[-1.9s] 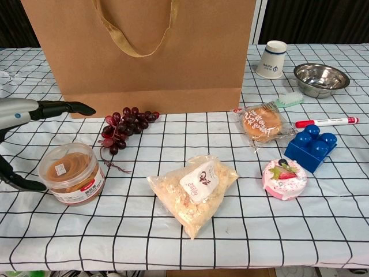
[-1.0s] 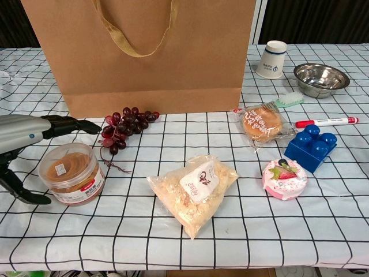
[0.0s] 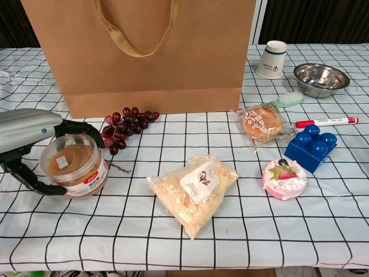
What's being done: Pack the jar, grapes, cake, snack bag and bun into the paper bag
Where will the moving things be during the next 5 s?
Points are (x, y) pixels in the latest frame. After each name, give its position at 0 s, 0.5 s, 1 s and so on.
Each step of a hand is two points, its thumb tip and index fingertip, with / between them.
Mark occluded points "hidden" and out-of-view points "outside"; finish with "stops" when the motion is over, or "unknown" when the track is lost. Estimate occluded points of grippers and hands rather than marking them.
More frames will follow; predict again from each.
clear plastic jar of biscuits: (75, 165) (36, 53) hidden hidden hidden hidden hidden hidden hidden hidden hidden
bunch of dark red grapes: (125, 128) (125, 128) (125, 128) (125, 128) (125, 128) (125, 128) (125, 128) (125, 128) (125, 128) (124, 129) (114, 136)
left robot hand: (66, 191)/(103, 146) (30, 90)/(60, 24) outside outside outside outside (0, 136)/(10, 81) (76, 143)/(89, 85) (125, 148)/(138, 95) (136, 150)/(149, 105) (127, 139)/(141, 111)

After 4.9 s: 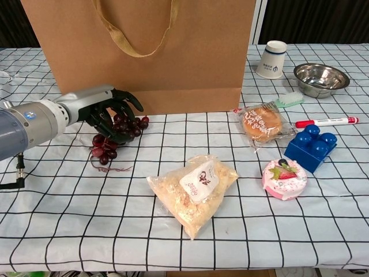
bunch of dark red grapes: (115, 136) (109, 140) (95, 146) (95, 137) (82, 68) (72, 9) hidden hidden hidden hidden hidden
left robot hand: (128, 139)/(142, 110) (123, 140)/(137, 115) (110, 139)/(123, 127) (103, 125)/(115, 116) outside outside outside outside outside outside outside

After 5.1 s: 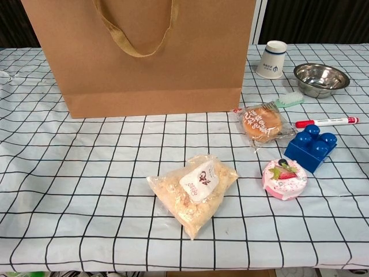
pink strawberry cake: (284, 179) (284, 179) (284, 179) (284, 179) (286, 175) (333, 95) hidden hidden hidden hidden hidden
right robot hand: outside (368, 179)/(320, 113) (299, 204)/(249, 141) (298, 203)/(255, 158) (295, 194)/(266, 161) (338, 118)/(310, 77) outside outside outside outside outside

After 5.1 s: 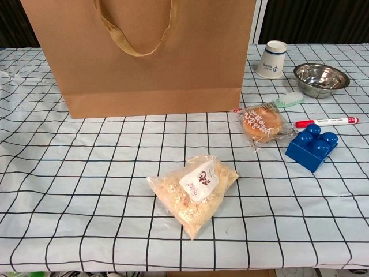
triangular snack bag: (193, 192) (193, 192) (193, 192) (193, 192) (193, 193) (191, 190) (191, 180) (230, 58) hidden hidden hidden
right robot hand: outside outside (301, 89)/(246, 26) (243, 200)/(186, 146) (222, 213)/(170, 165) (208, 208)/(163, 165) (196, 188)/(167, 155) (231, 52)/(203, 41) outside outside outside

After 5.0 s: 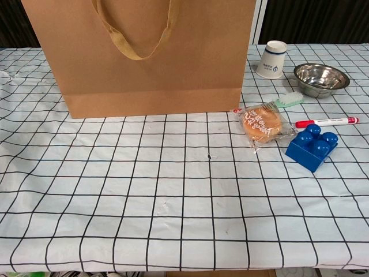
bun in clear wrapper: (262, 124) (262, 124) (262, 124) (262, 124) (262, 124) (262, 124) (263, 125) (264, 124) (262, 116) (265, 99) hidden
right robot hand: outside outside outside (322, 107)/(289, 50) (284, 128)/(254, 79) (271, 140)/(240, 99) (275, 141)/(244, 103) (275, 141)/(246, 105) (268, 130)/(247, 95) (269, 113)/(254, 74) outside

